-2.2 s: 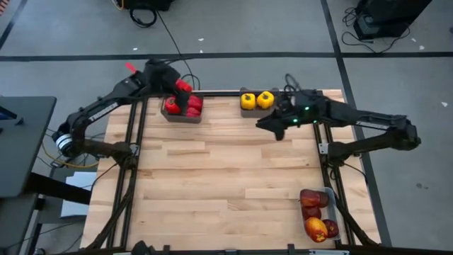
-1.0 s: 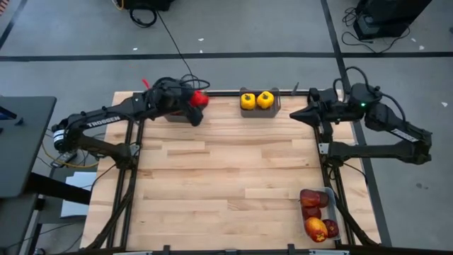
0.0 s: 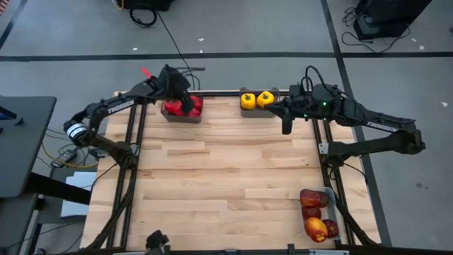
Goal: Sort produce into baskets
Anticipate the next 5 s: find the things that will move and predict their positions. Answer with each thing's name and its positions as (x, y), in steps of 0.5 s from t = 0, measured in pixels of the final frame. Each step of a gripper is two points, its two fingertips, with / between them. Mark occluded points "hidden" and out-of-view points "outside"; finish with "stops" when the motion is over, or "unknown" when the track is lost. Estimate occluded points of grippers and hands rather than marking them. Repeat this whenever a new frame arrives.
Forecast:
robot's left gripper: (186, 89)/(195, 102) (217, 99)/(218, 115) (229, 122)/(228, 122) (204, 125)/(204, 125) (195, 141)/(195, 141) (185, 140)/(185, 140) (181, 140)/(181, 140) (182, 144)/(182, 144) (180, 143)/(180, 143) (178, 144)/(178, 144) (179, 146)/(179, 147)
robot's right gripper: (263, 107)/(263, 107) (274, 104)/(274, 104) (285, 120)/(285, 120) (280, 133)/(280, 133) (275, 137)/(275, 137) (288, 134)/(288, 134) (287, 139)/(287, 139) (284, 143)/(284, 143) (286, 141)/(286, 140) (286, 139)/(286, 139) (284, 148)/(284, 148)

